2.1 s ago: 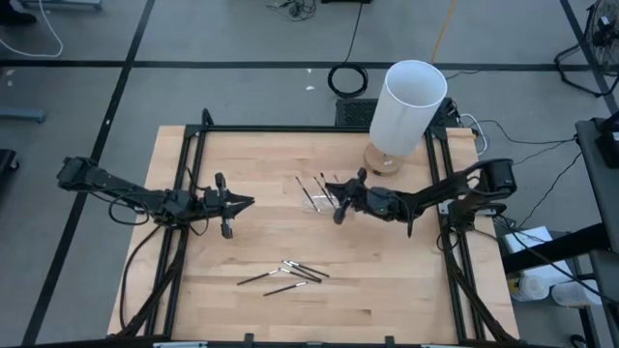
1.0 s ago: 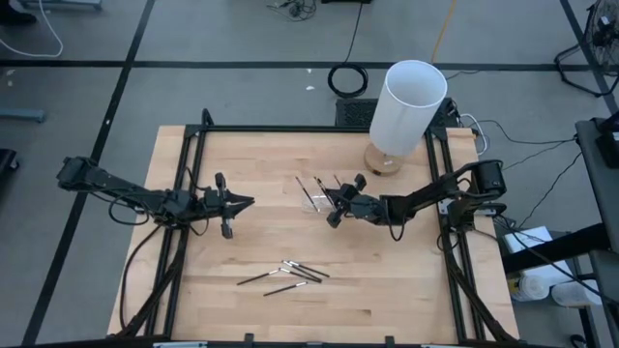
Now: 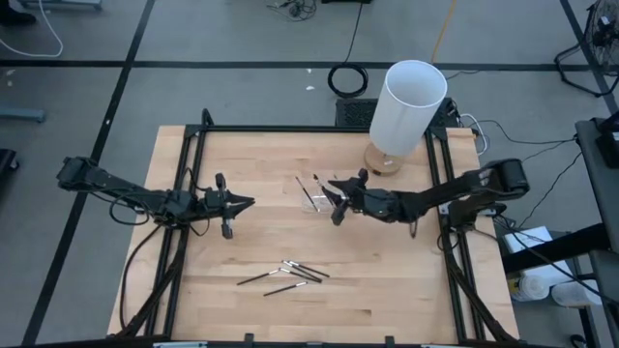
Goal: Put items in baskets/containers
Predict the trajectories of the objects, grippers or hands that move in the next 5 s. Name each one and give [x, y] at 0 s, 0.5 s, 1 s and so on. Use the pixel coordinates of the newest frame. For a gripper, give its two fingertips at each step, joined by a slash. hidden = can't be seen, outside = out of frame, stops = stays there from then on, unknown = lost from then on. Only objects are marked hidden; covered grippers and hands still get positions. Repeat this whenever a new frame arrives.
robot's right gripper: [322, 188]/[327, 181] [342, 248]/[342, 247] [338, 279]/[338, 278] [335, 273]/[335, 273] [331, 269]/[331, 269] [326, 265]/[326, 265] [313, 254]/[313, 254] [294, 263]/[294, 263] [294, 273]/[295, 261] [303, 271]/[304, 260] [306, 270]/[307, 259]

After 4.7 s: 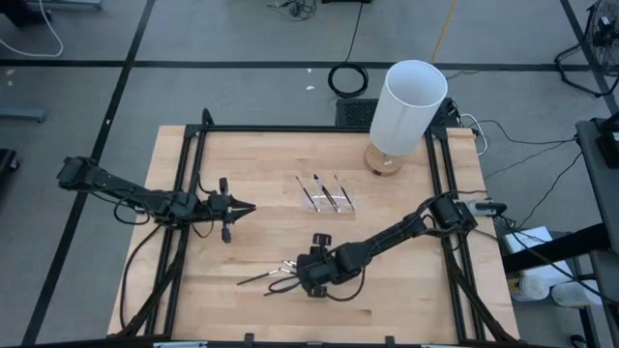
thin black makeup brush: [309, 269] [310, 268] [310, 267] [310, 266] [310, 266] [310, 266] [310, 265] [310, 261] [310, 258] [309, 254] [311, 248]
robot's right gripper: [305, 270]/[307, 259] [306, 270]/[308, 259] [313, 267]/[315, 257] [315, 268]/[317, 258] [315, 268]/[316, 258] [317, 268]/[319, 258] [319, 269]/[321, 259] [319, 266]/[320, 262] [316, 262]/[316, 262] [308, 254]/[308, 254] [306, 254]/[306, 254]

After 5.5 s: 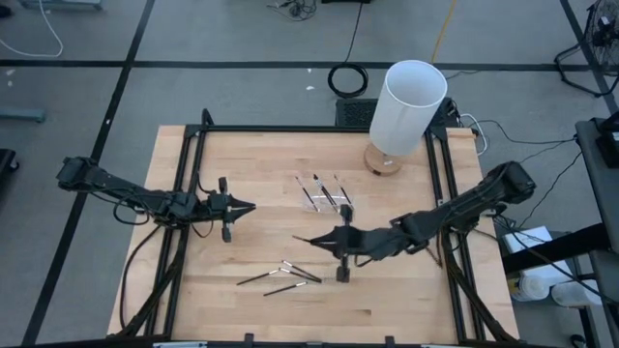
thin black makeup brush: [313, 243] [336, 230] [336, 228] [336, 205] [338, 192] [341, 187] [343, 187] stops
robot's right gripper: [312, 241]/[312, 241] [333, 227]/[333, 227] [334, 225]/[334, 225] [334, 196]/[334, 196] [334, 186]/[334, 186] [337, 186]/[337, 186] [341, 182]/[341, 182] [343, 184]/[343, 184] [345, 183]/[345, 183] [344, 188]/[344, 188] [340, 192]/[340, 192]

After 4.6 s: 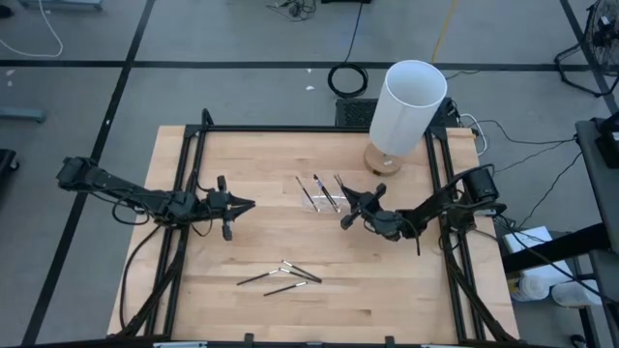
robot's left gripper: [256, 202]/[256, 205] [256, 202]/[256, 205] [256, 202]/[256, 205] [256, 202]/[256, 205] [256, 202]/[256, 205] [255, 202]/[256, 204] [255, 200]/[255, 203] [254, 201]/[254, 204] [257, 223]/[257, 226] [261, 245]/[261, 248] [268, 277]/[267, 280]
robot's right gripper: [343, 189]/[343, 189] [340, 192]/[340, 192] [339, 193]/[341, 191] [339, 184]/[343, 180] [342, 219]/[343, 218] [346, 219]/[346, 219] [349, 220]/[349, 220] [350, 214]/[350, 214] [350, 204]/[350, 204] [346, 209]/[346, 209] [348, 224]/[348, 224]

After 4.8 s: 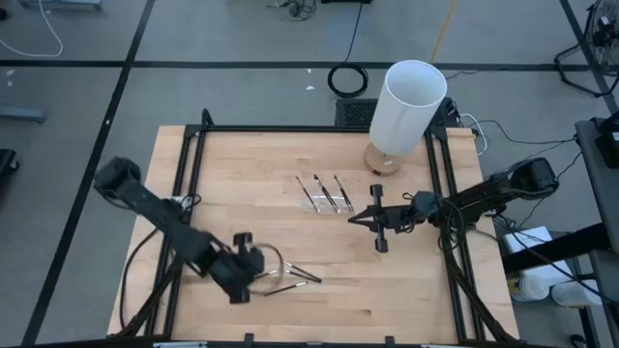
robot's left gripper: [263, 268]/[263, 271] [267, 277]/[267, 281] [268, 269]/[269, 282] [264, 265]/[267, 276] [267, 269]/[269, 278] [269, 270]/[270, 275] [269, 274]/[269, 274] stops

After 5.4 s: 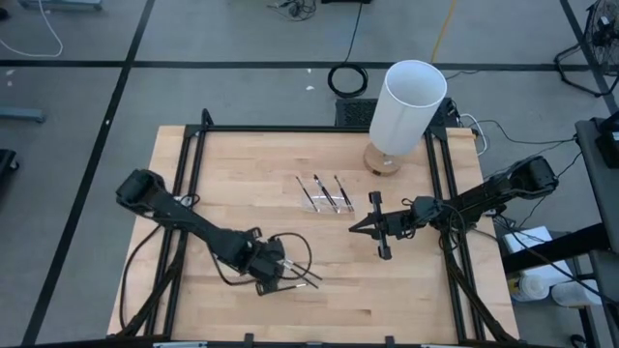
thin black makeup brush: hidden [282, 252] [295, 223] [307, 186] [313, 163] [306, 173] [308, 184] [310, 190] [312, 194] stops
robot's left gripper: [271, 262]/[271, 263] [291, 249]/[291, 249] [307, 225]/[307, 227] [314, 177]/[315, 179] [318, 153]/[318, 154] [306, 165]/[306, 166] [307, 177]/[307, 178] [314, 184]/[314, 185] [315, 187]/[315, 189] [316, 191]/[316, 192] [316, 193]/[316, 194]

